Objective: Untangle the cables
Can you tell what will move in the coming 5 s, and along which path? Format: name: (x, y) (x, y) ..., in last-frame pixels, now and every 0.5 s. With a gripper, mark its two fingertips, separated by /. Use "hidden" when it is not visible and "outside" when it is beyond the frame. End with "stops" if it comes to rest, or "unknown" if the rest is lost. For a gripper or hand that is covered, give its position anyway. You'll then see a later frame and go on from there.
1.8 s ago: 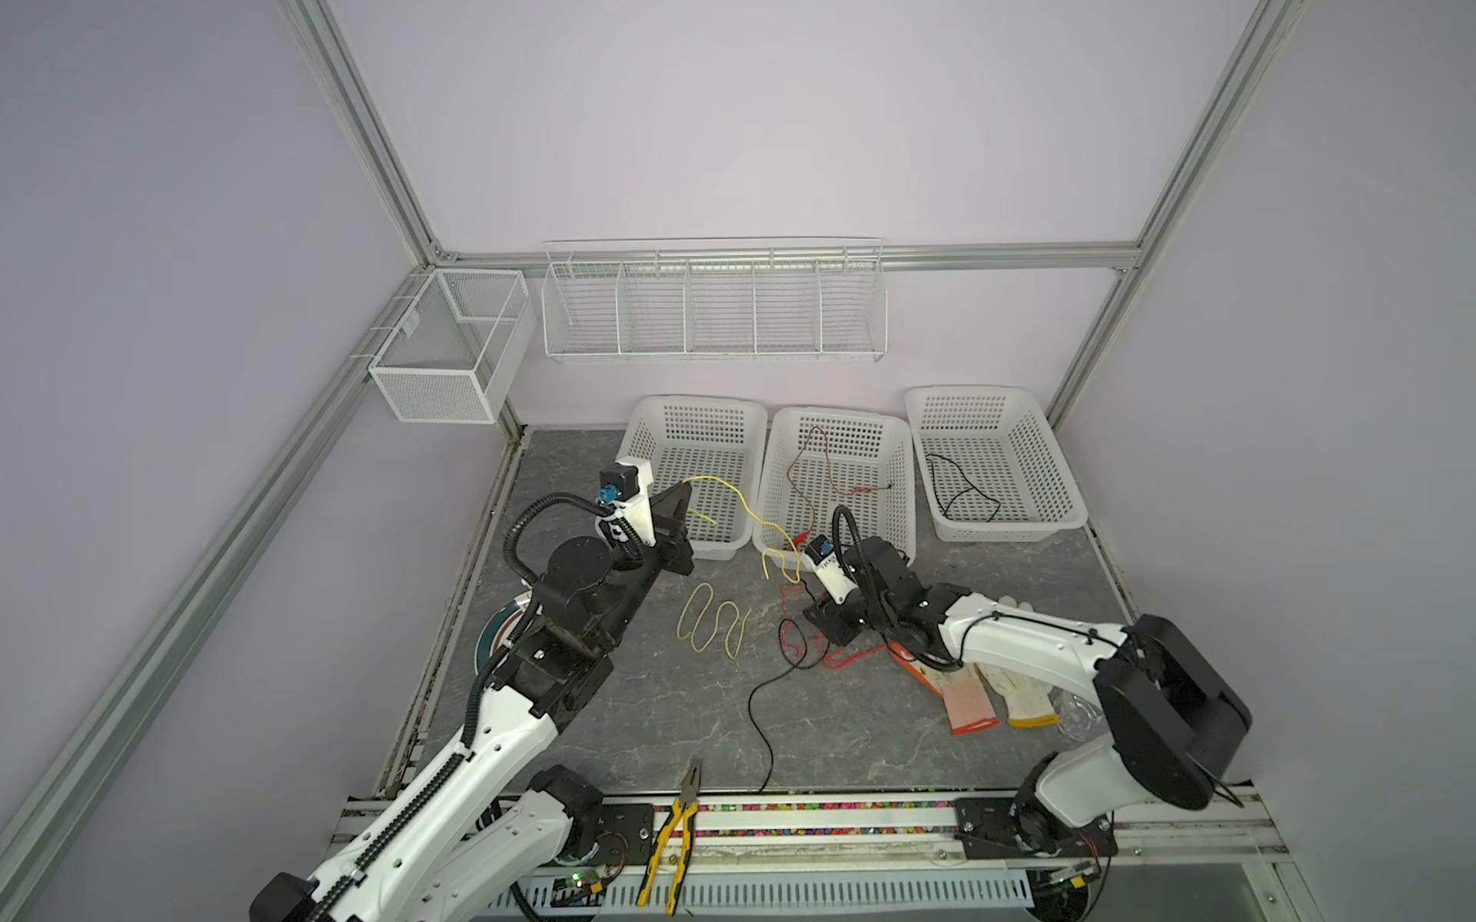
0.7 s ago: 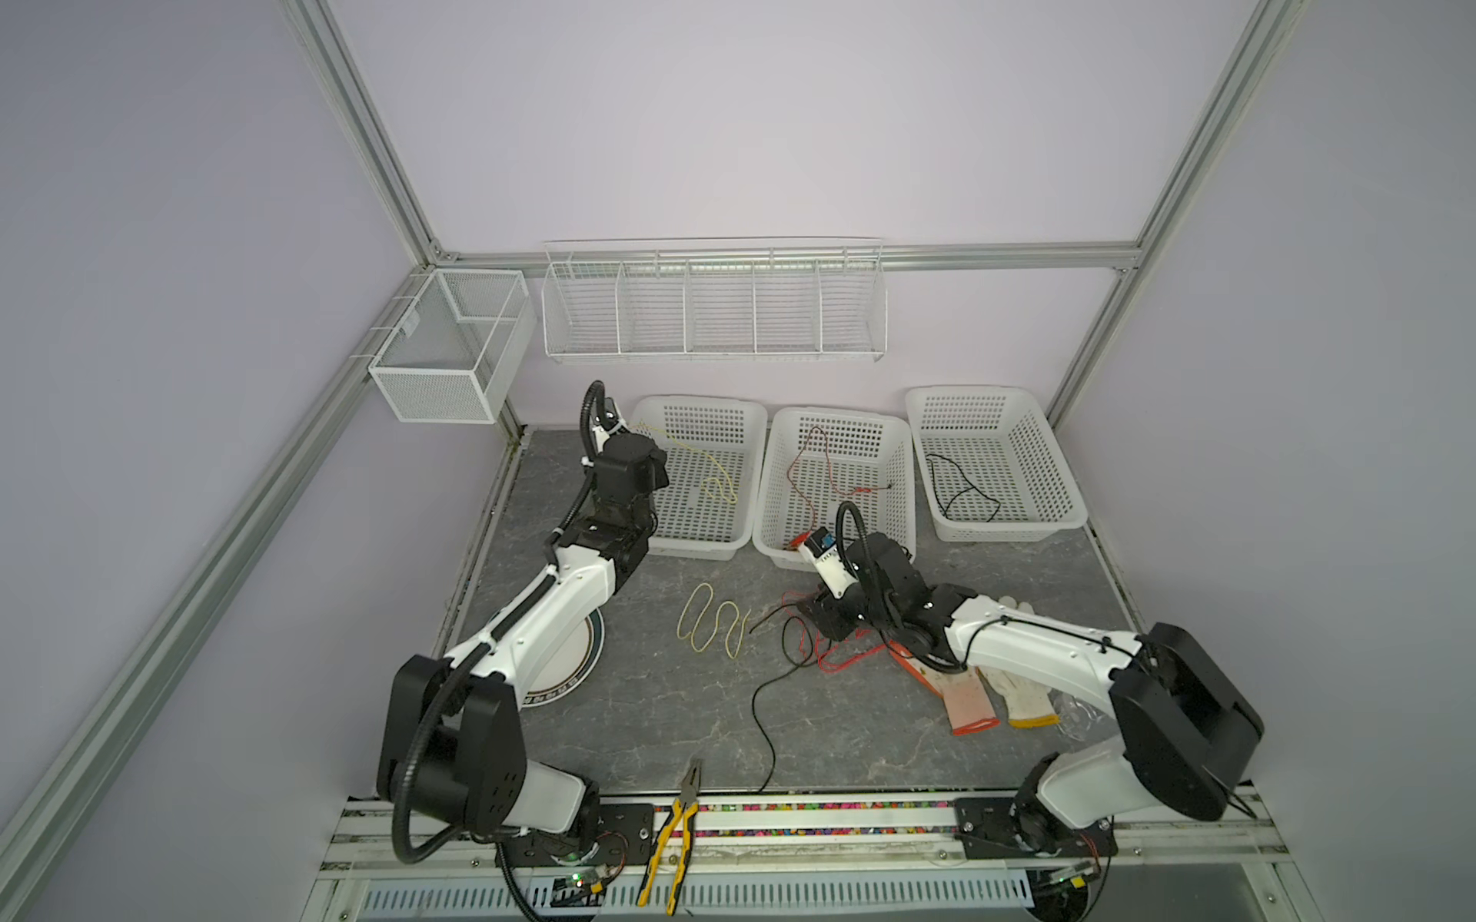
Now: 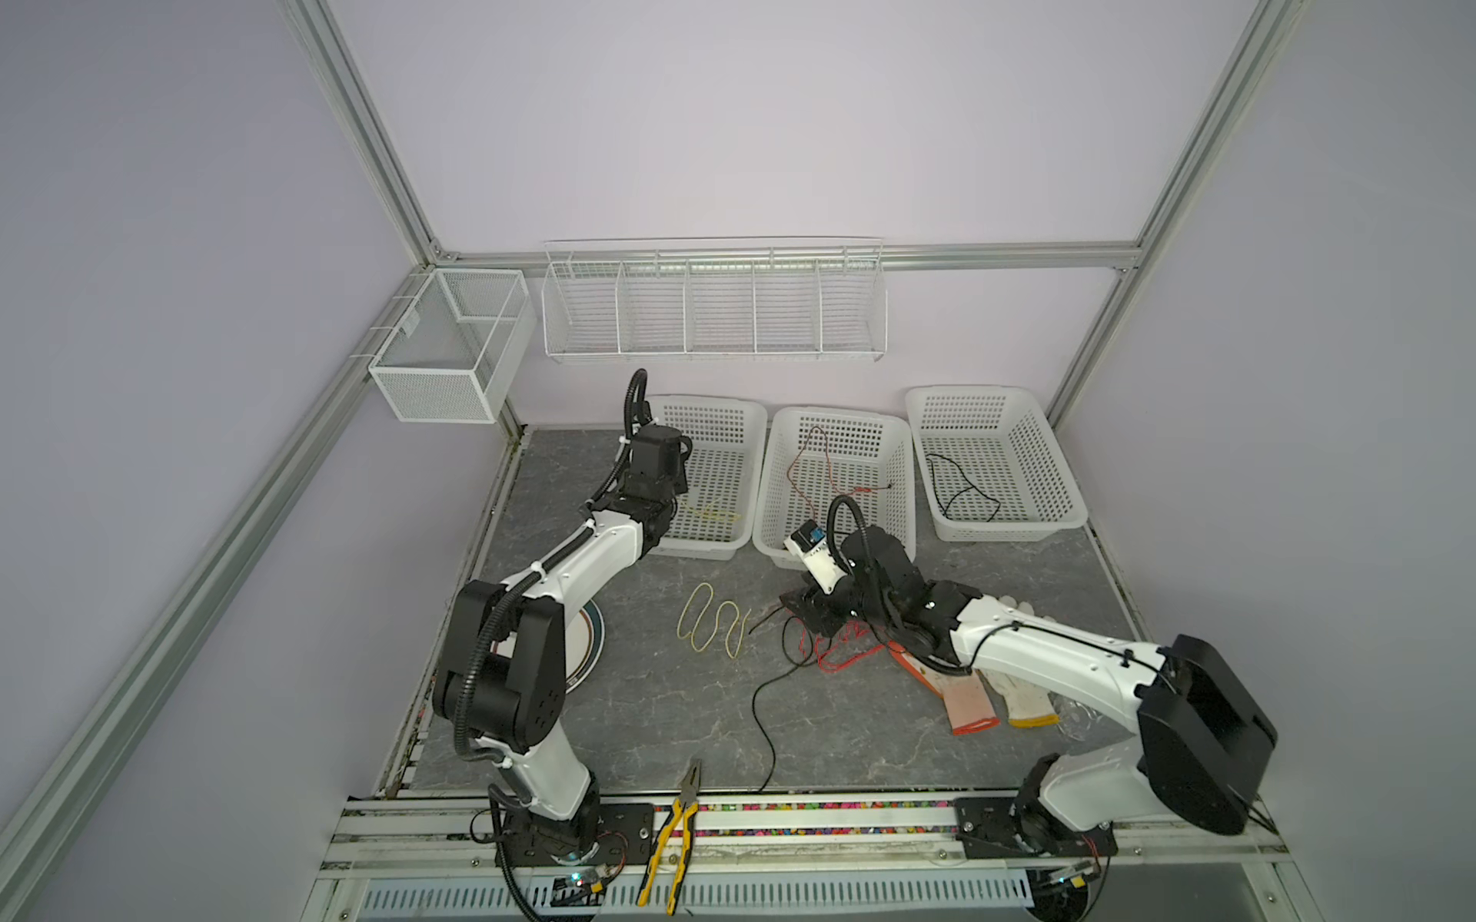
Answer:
yellow cable: (715, 620) (715, 620) (715, 620) (715, 620) (717, 617) (710, 594) (698, 530) (699, 497) (705, 501) stops
robot's left gripper: (639, 459)/(663, 456) (667, 482)/(697, 481) (651, 571)/(681, 566) (678, 599)/(701, 596) (689, 608)/(690, 608) (681, 585)/(683, 584) (662, 538)/(663, 538) (658, 480)/(660, 480) (673, 487)/(675, 487) (673, 487)/(687, 484) (675, 485)/(694, 482)
robot's right gripper: (781, 600)/(802, 579) (777, 595)/(799, 575) (779, 591)/(801, 571) (781, 586)/(803, 566) (779, 579)/(803, 559) (782, 574)/(806, 555) (794, 563)/(820, 548) (788, 578)/(810, 560) (804, 623)/(822, 605) (805, 633)/(819, 621) (803, 633)/(811, 627)

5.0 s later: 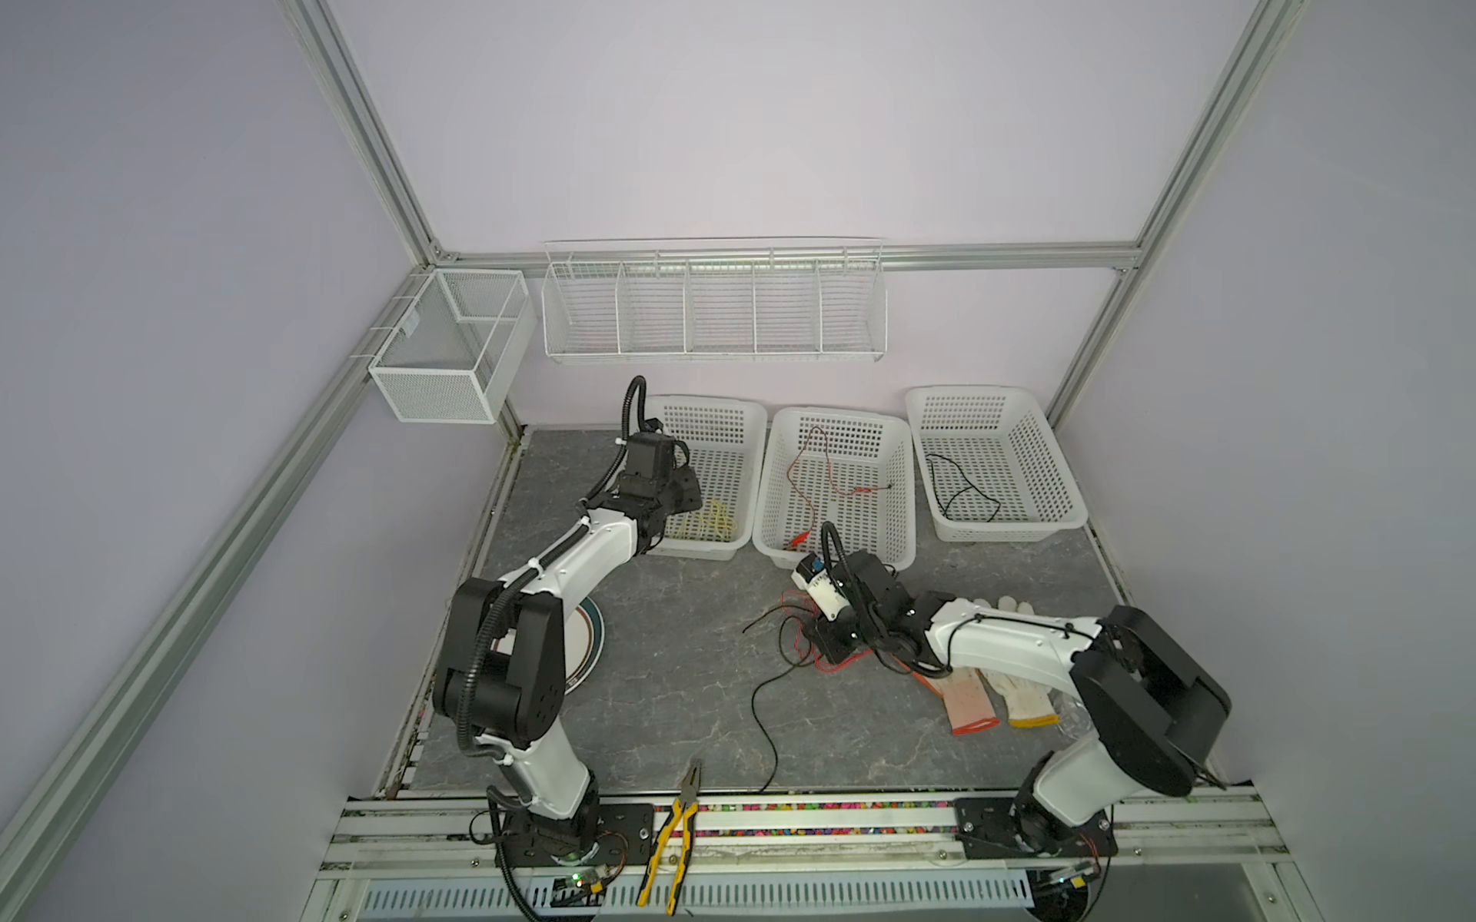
black cable: (782, 673) (782, 673) (790, 616) (788, 568) (851, 502) (932, 456) (964, 460) (978, 471) stops
red cable: (839, 636) (839, 636) (809, 620) (769, 635) (752, 643) stops
robot's left gripper: (675, 485)/(694, 482) (674, 484)/(694, 480) (672, 492)/(692, 488) (669, 494)/(690, 491) (671, 499)/(692, 495) (673, 504)/(693, 500) (673, 508)/(693, 504) (676, 511)/(696, 507) (683, 521)/(704, 519) (682, 548)/(704, 547) (683, 573)/(705, 572)
robot's right gripper: (803, 633)/(811, 627) (802, 634)/(803, 633) (798, 566)/(799, 565) (808, 508)/(810, 507) (870, 448)/(872, 447) (992, 379)/(994, 379) (994, 416)/(996, 416) (1036, 432)/(1038, 432) (993, 461)/(1011, 463) (942, 453)/(982, 454) (845, 496)/(881, 484)

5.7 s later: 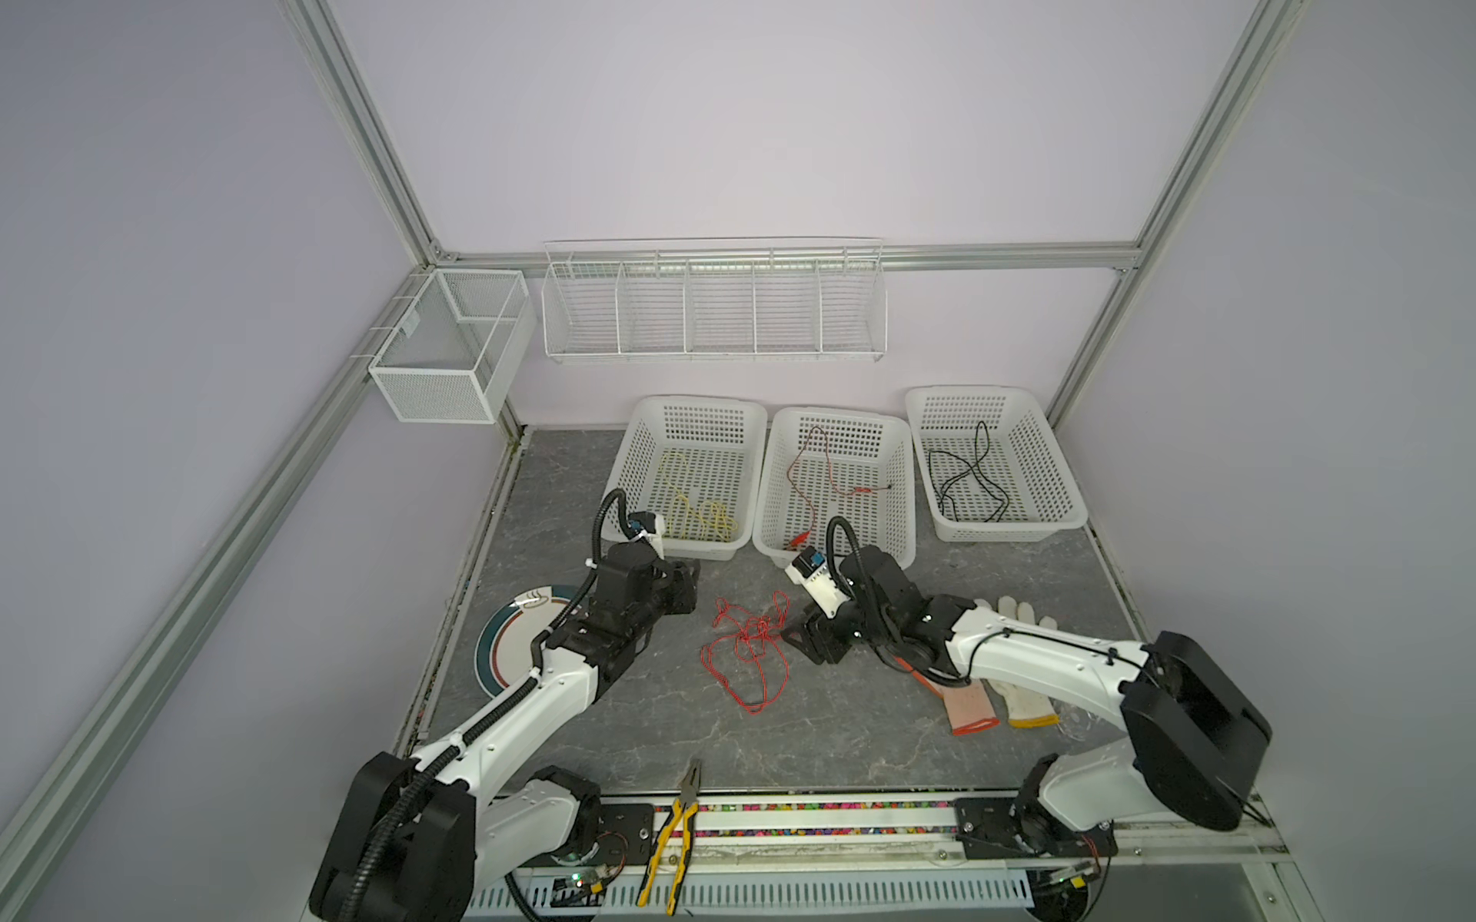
red cable: (752, 643) (751, 644) (773, 616) (788, 597) (787, 597) (789, 597) (789, 601) (788, 605) (785, 606) (784, 601) (776, 584)
robot's left gripper: (675, 567)/(697, 565) (668, 565)/(690, 562) (666, 564)/(690, 562) (693, 560)/(716, 563) (741, 581)/(761, 593) (760, 592)/(779, 608) (757, 599)/(774, 620) (765, 600)/(776, 619) (765, 606)/(772, 617) (764, 608)/(765, 610) (750, 594)/(752, 596)
robot's right gripper: (783, 635)/(805, 613) (776, 660)/(784, 652) (803, 625)/(804, 623) (819, 593)/(820, 591) (815, 592)/(817, 591) (807, 595)/(808, 593) (805, 602)/(806, 600) (803, 607)/(804, 605) (803, 609)/(804, 608) (811, 597)/(811, 595) (844, 579)/(845, 577)

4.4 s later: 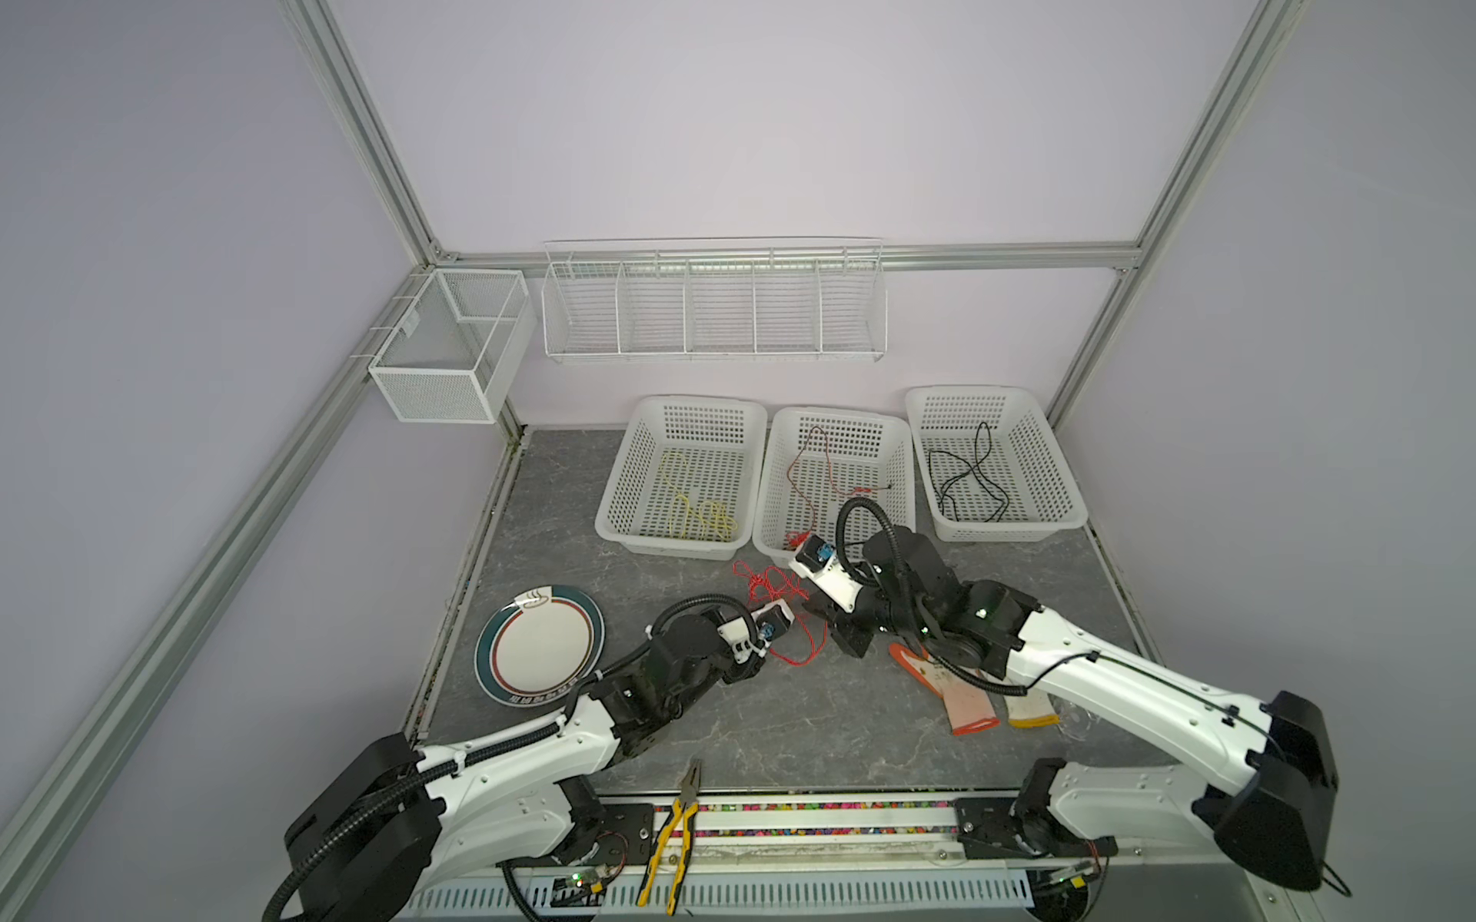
red cable: (782, 604) (784, 588) (752, 567) (740, 545) (729, 523) (781, 514) (780, 523) (782, 515) (799, 506) (825, 502) (851, 497)
robot's left gripper: (763, 608)/(764, 610) (759, 602)/(760, 603) (707, 569)/(709, 570) (680, 558)/(682, 558) (656, 552)/(658, 552) (706, 565)/(708, 566) (726, 571)/(728, 572) (723, 559)/(725, 561) (764, 518)/(765, 519) (820, 490)/(822, 491) (843, 477)/(844, 478)
robot's right gripper: (806, 605)/(807, 603) (836, 574)/(837, 573) (891, 594)/(892, 593) (960, 578)/(961, 578) (1001, 578)/(1003, 578) (956, 527)/(958, 527) (900, 500)/(902, 500) (875, 517)/(891, 516) (880, 481)/(927, 478) (910, 504)/(972, 503) (927, 528)/(983, 527)

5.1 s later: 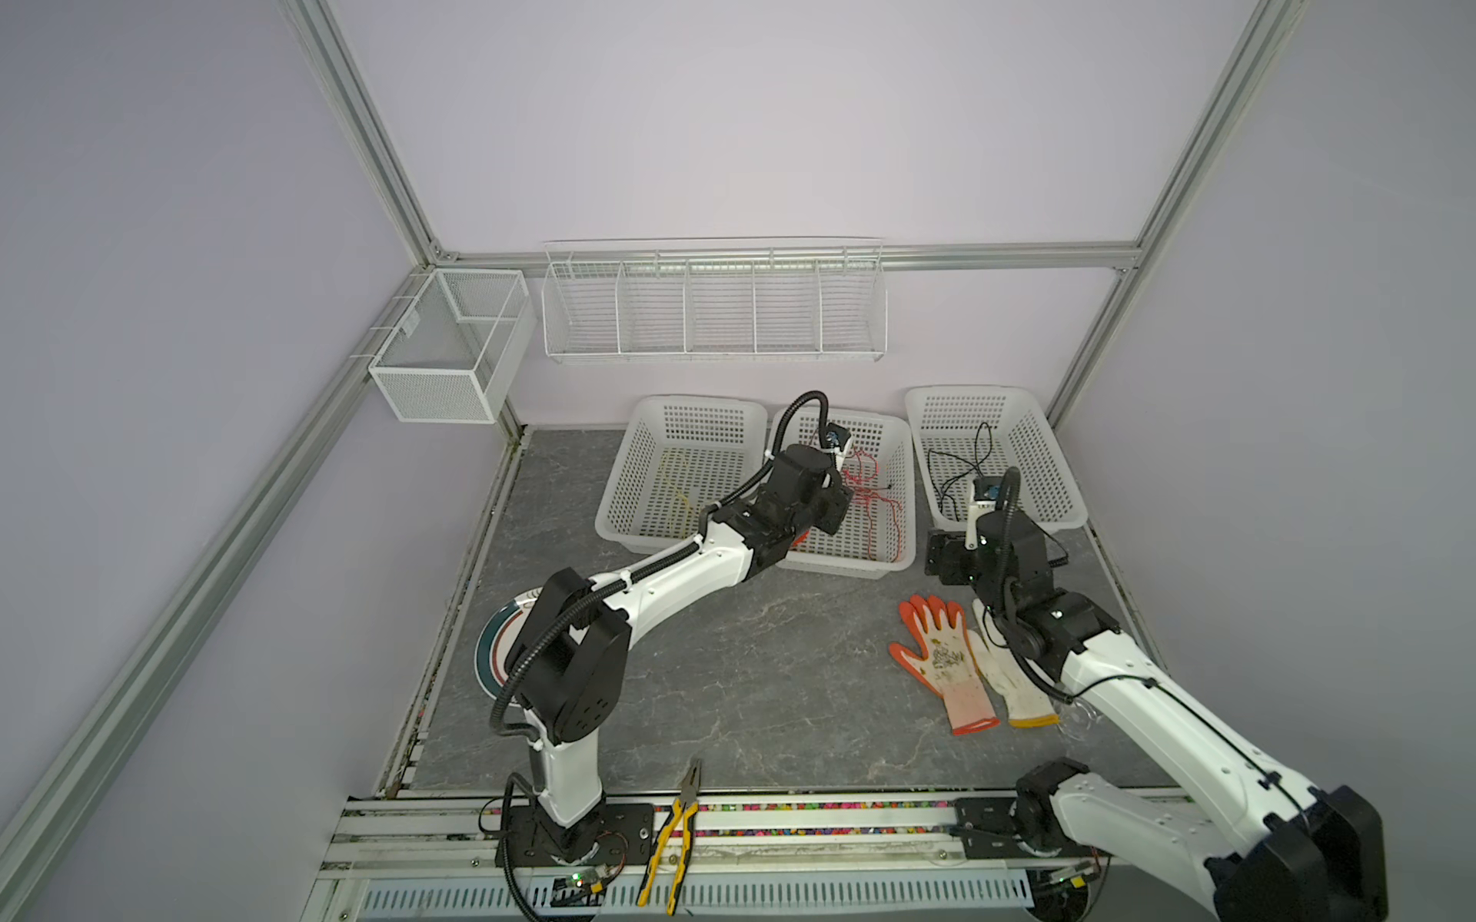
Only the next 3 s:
robot's left gripper: (839, 482)/(841, 483) (831, 499)/(848, 507) (806, 479)/(859, 505) (709, 485)/(772, 500) (559, 549)/(625, 536) (528, 590)/(589, 570) (549, 570)/(607, 555)
robot's right gripper: (931, 531)/(987, 530) (933, 541)/(989, 541) (934, 551)/(989, 549) (949, 561)/(1002, 559) (963, 556)/(1016, 555) stops

